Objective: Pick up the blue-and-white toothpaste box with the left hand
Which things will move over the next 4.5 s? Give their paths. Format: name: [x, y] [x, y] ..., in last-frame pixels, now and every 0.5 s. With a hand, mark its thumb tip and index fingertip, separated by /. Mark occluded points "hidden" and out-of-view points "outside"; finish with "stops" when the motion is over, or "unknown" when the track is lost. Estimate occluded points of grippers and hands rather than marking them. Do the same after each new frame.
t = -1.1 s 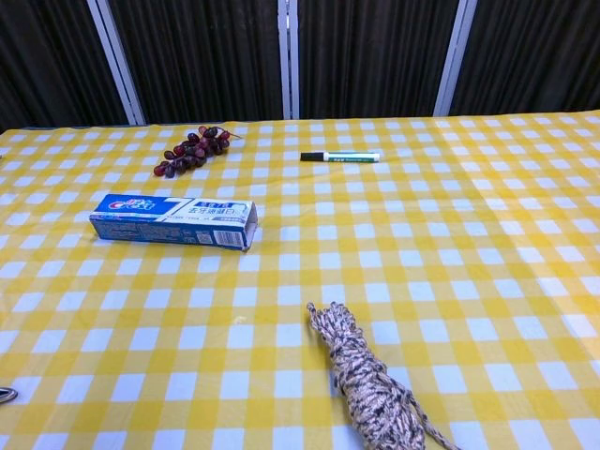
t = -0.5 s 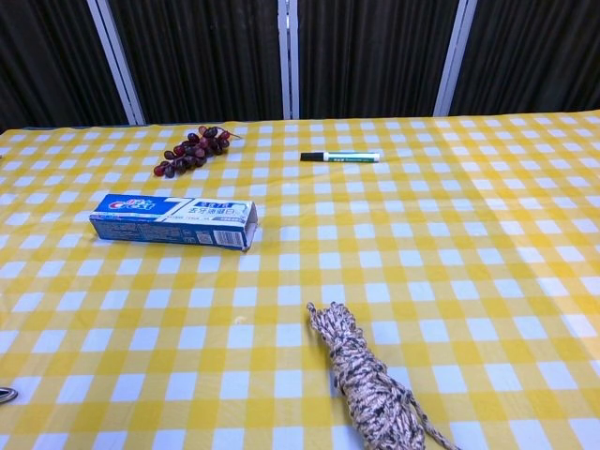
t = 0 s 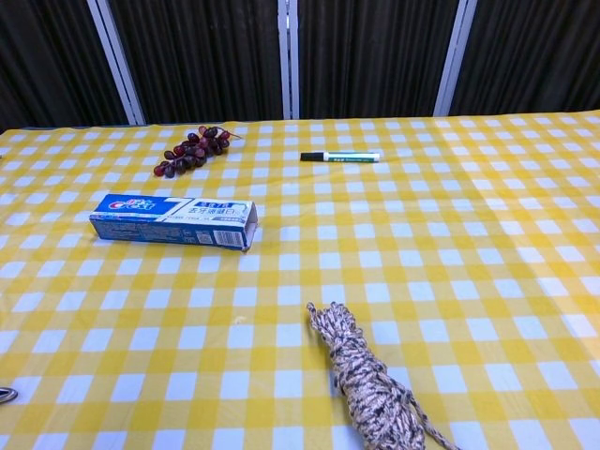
blue-and-white toothpaste box: [173, 222] [173, 222] [173, 222] [173, 222] [172, 226] [160, 193] [131, 98] [108, 4] [111, 0] [144, 102]
toothpaste tube: hidden hidden hidden hidden hidden hidden hidden [174, 69] [274, 162] [284, 169]
marker with black cap: [339, 157] [339, 157] [339, 157] [339, 157] [339, 157] [339, 157] [339, 157] [339, 157] [343, 152] [347, 147]
left robot hand: outside outside [111, 220]/[149, 163] [137, 238]/[174, 186] [157, 239]/[172, 204] [143, 208]/[161, 172] [112, 116]/[131, 74] outside outside [109, 135]/[154, 70]

